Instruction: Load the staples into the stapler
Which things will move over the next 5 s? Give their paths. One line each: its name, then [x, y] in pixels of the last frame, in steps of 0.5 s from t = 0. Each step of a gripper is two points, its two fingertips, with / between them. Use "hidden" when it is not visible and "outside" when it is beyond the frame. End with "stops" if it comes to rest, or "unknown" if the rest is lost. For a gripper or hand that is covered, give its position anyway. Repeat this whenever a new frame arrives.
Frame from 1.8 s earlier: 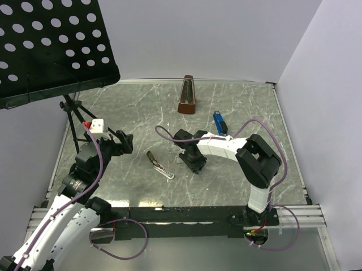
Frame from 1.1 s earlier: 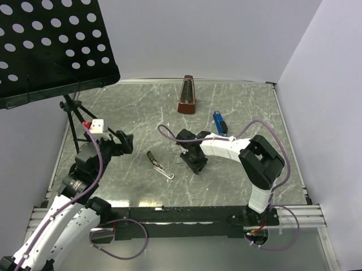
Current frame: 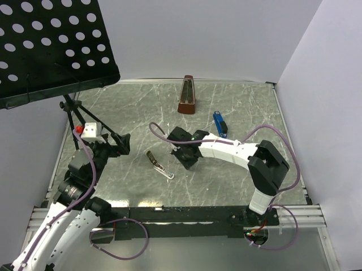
robot's left gripper: [108, 134]/[128, 134] [99, 134]/[120, 132] stops
robot's right gripper: [187, 167]/[188, 166] [165, 160]/[166, 159] [160, 164]/[161, 163] stops

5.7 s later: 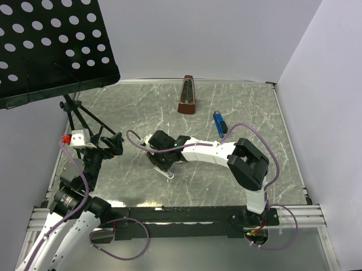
robot's left gripper: [98, 134]/[119, 132] [98, 134]/[120, 132] [98, 134]/[119, 132] [98, 134]/[119, 132] [98, 134]/[119, 132] [98, 134]/[120, 132] [110, 133]/[130, 133] [124, 139]/[143, 140] [133, 149]/[150, 148] [144, 153]/[154, 154] [153, 157]/[158, 158]
robot's right gripper: [161, 168]/[162, 167] [160, 170]/[164, 166] [160, 166]/[164, 162] [160, 165]/[164, 161] [162, 168]/[166, 164] [167, 170]/[171, 166] [171, 172]/[174, 167] [170, 177]/[174, 172] [169, 175]/[170, 173] stops

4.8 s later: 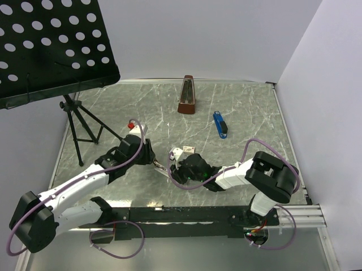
beige and white stapler: [161, 166] [164, 169] hidden [165, 170] [165, 170] [165, 170] [165, 170] [165, 170] [165, 170] [166, 167] [186, 146]
robot's left gripper: [148, 154]/[155, 155] [158, 163]/[166, 165] [160, 168]/[171, 171] [138, 150]/[153, 150] [118, 142]/[137, 142] [102, 139]/[124, 137] [101, 137]/[122, 135] [101, 137]/[122, 135] [98, 137]/[119, 135] stops
robot's right gripper: [169, 175]/[171, 172] [169, 174]/[171, 172] [169, 174]/[171, 172] [170, 176]/[173, 172] [173, 174]/[178, 168] [168, 167]/[172, 162] [171, 175]/[174, 171] [169, 173]/[175, 166] [163, 173]/[172, 162] [167, 174]/[170, 170] [188, 142]/[193, 139]

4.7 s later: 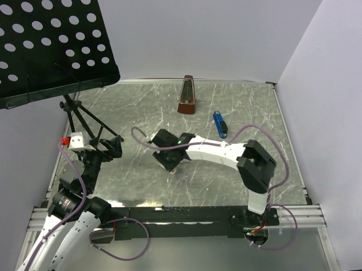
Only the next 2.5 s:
beige and white stapler: [166, 165] [202, 132] [207, 135] stops
robot's left gripper: [98, 137]/[119, 135] [97, 137]/[118, 135] [97, 137]/[118, 135] [96, 138]/[116, 134] [82, 141]/[100, 135] [75, 143]/[91, 135]
robot's right gripper: [168, 168]/[172, 164] [201, 135]/[206, 134] [206, 139]/[214, 137] [219, 118]/[239, 119] [262, 131]/[282, 140] [265, 137]/[285, 146]

